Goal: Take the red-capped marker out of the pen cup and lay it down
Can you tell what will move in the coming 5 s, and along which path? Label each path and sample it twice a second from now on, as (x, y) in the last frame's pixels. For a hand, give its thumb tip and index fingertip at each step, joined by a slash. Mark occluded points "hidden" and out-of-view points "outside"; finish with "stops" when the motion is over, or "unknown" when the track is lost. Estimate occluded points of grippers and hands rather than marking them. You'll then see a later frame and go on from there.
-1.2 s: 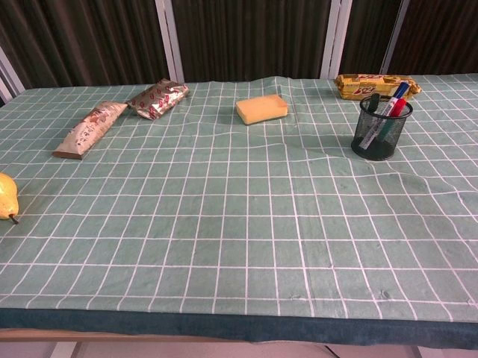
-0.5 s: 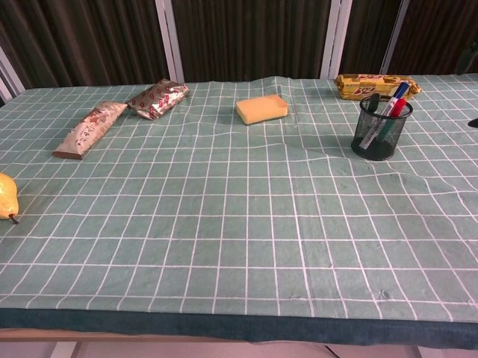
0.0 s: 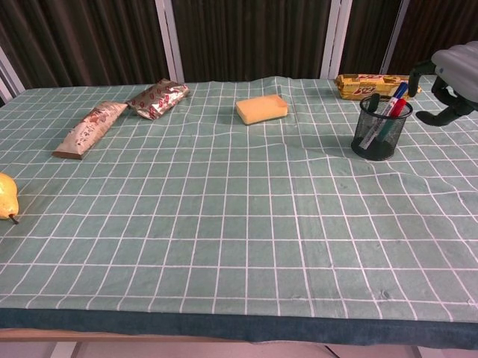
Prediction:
red-capped marker: (390, 122) (385, 123) (383, 123) (385, 123) (386, 122) (386, 108) (385, 99) (399, 127) (411, 168) (390, 181) (390, 181)
five-fingered robot hand: (417, 115)/(412, 94) (394, 118)/(390, 98) (386, 117)/(384, 98) (386, 117)/(386, 101) (387, 115)/(389, 100) (390, 101)/(390, 85) (393, 92)/(391, 74) (396, 125)/(391, 108) (403, 166)/(386, 132) (417, 167)/(374, 84) outside

